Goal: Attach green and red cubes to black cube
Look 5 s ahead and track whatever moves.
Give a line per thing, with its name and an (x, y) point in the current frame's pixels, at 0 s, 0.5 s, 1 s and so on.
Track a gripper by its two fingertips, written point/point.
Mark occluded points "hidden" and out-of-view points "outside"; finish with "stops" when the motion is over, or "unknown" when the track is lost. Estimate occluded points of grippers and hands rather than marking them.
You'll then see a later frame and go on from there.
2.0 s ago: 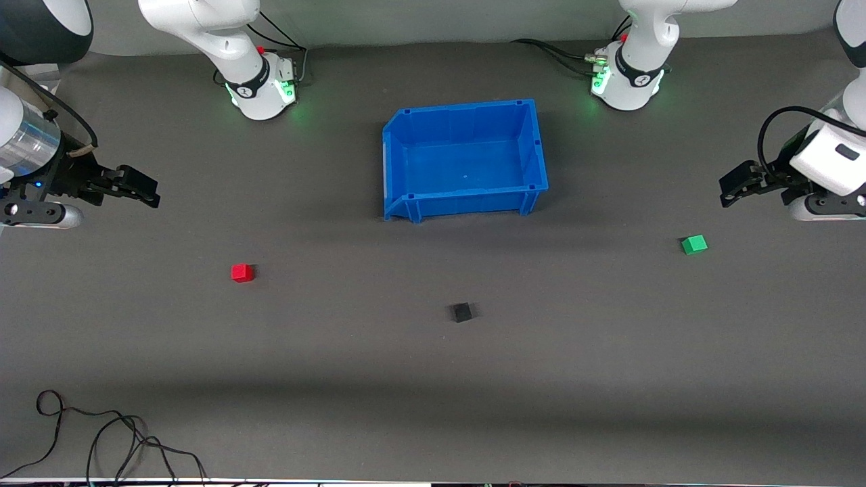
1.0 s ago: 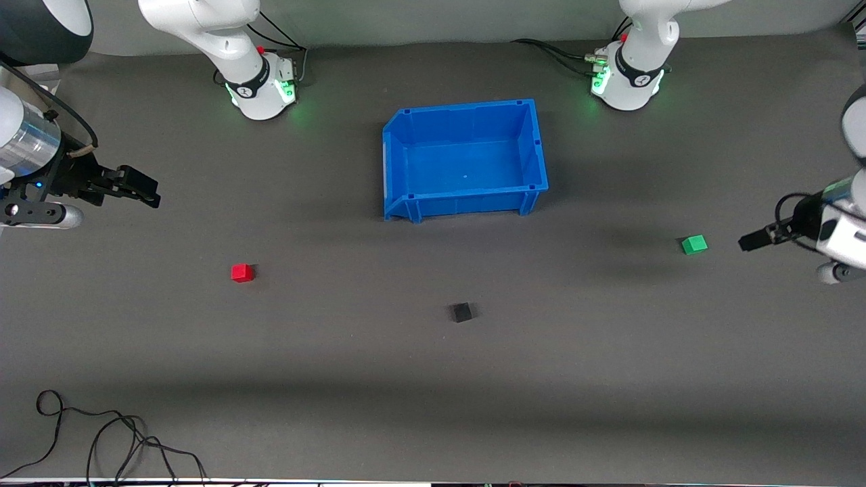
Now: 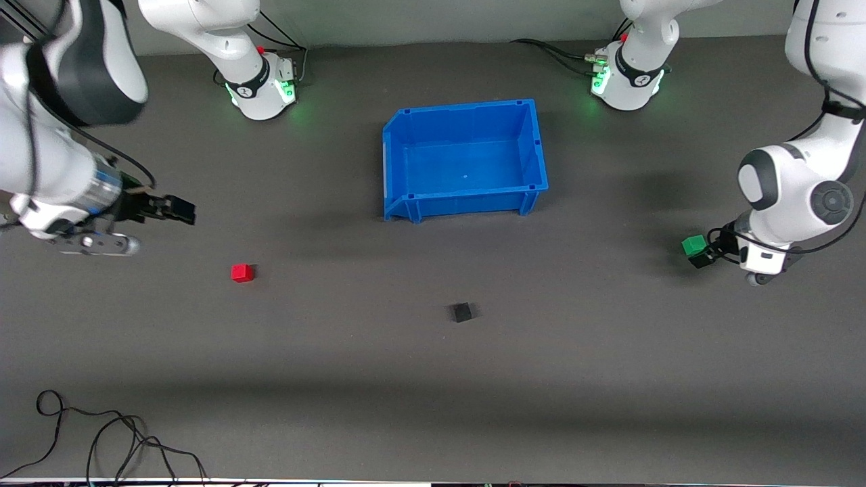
red cube: (242, 273) (242, 273) (242, 273) (242, 273) (242, 273) (242, 273) (242, 273) (242, 273) (241, 272) (244, 272) (272, 275)
green cube: (694, 245) (697, 244) (700, 243) (694, 262) (638, 309) (600, 320) (583, 319) (565, 315) (542, 313) (518, 310) (500, 303)
robot's left gripper: (693, 261)/(717, 243) (690, 256)/(709, 244) (696, 245)/(708, 239) (701, 270)/(710, 258) (646, 319)/(648, 303) (602, 332)/(600, 315) (590, 323)/(587, 307) (573, 321)/(570, 305) (556, 322)/(552, 305) (526, 319)/(522, 304) (508, 310)/(503, 295)
robot's right gripper: (146, 218)/(191, 220) (185, 247)/(225, 249) (213, 262)/(248, 263) (221, 273)/(254, 273) (224, 274)/(257, 274) (227, 277)/(259, 276) (229, 279)/(256, 279) (238, 281)/(251, 281) (243, 279)/(255, 281) (238, 275)/(248, 282) (279, 272)/(285, 285)

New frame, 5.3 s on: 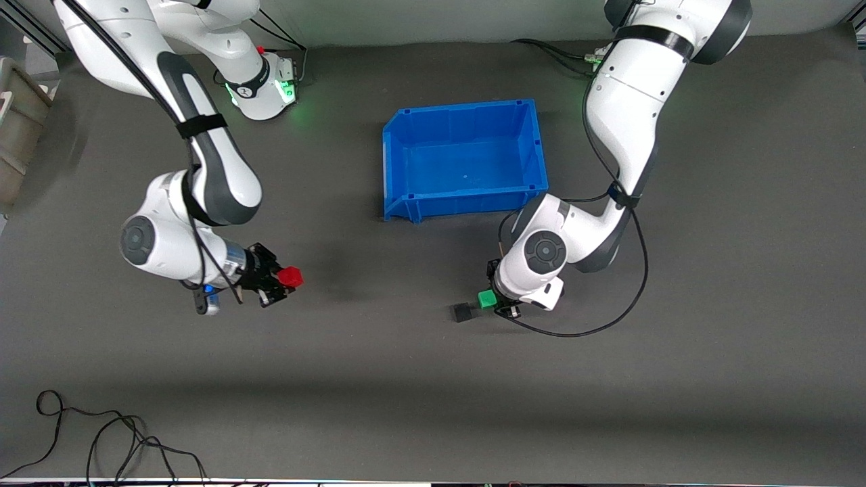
red cube: (290, 277) (323, 278) (328, 281) (334, 286) (387, 292) (416, 299) (426, 304) (427, 305) (428, 307) (435, 314) (440, 319)
green cube: (487, 299) (484, 303) (482, 306) (480, 308) (480, 314) (473, 310) (460, 302) (460, 303) (461, 305) (466, 310) (470, 314)
black cube: (463, 313) (463, 313) (464, 313) (465, 313) (465, 316) (459, 311) (444, 303) (444, 304) (444, 305) (450, 312) (455, 317)
robot's left gripper: (495, 305)/(490, 291) (493, 311)/(487, 297) (491, 315)/(486, 301) (489, 315)/(483, 301) (489, 321)/(484, 306) (482, 317)/(479, 301) (470, 310)/(468, 295) (470, 313)/(467, 297) (470, 313)/(467, 297) (468, 312)/(466, 296) (468, 320)/(464, 287)
robot's right gripper: (288, 275)/(292, 290) (318, 274)/(322, 289) (324, 278)/(327, 294) (330, 282)/(332, 298) (384, 287)/(384, 303) (412, 293)/(410, 309) (424, 298)/(421, 313) (425, 298)/(423, 314) (425, 298)/(423, 314) (424, 300)/(421, 316) (426, 290)/(421, 327)

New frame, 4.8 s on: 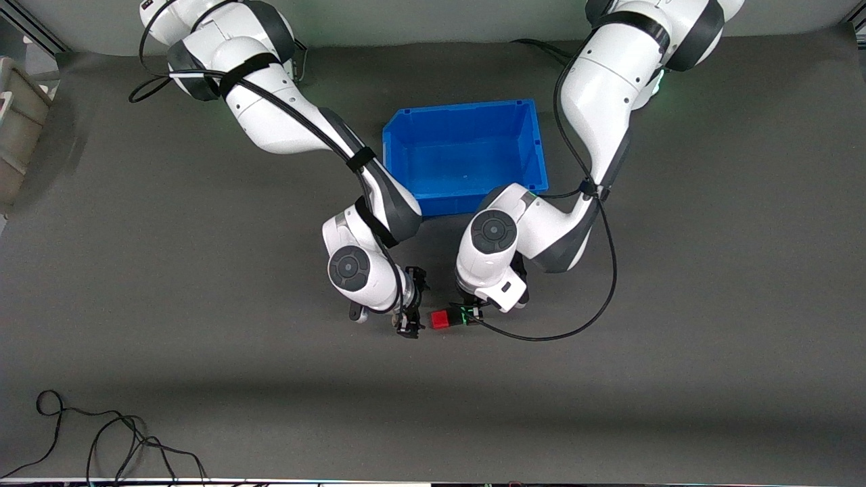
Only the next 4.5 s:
robot's left gripper: (467, 316)/(464, 291) (480, 324)/(485, 287) (562, 311)/(588, 278) (667, 272)/(707, 254) (696, 225)/(742, 214) (737, 212)/(789, 206) (741, 230)/(795, 226) (734, 229)/(788, 227) stops
robot's right gripper: (426, 292)/(421, 325) (423, 290)/(420, 328) (366, 277)/(376, 319) (246, 220)/(278, 254) (149, 172)/(192, 195) (115, 176)/(160, 185) (127, 187)/(176, 193) (117, 191)/(166, 197) (99, 194)/(149, 201) (112, 198)/(163, 203)

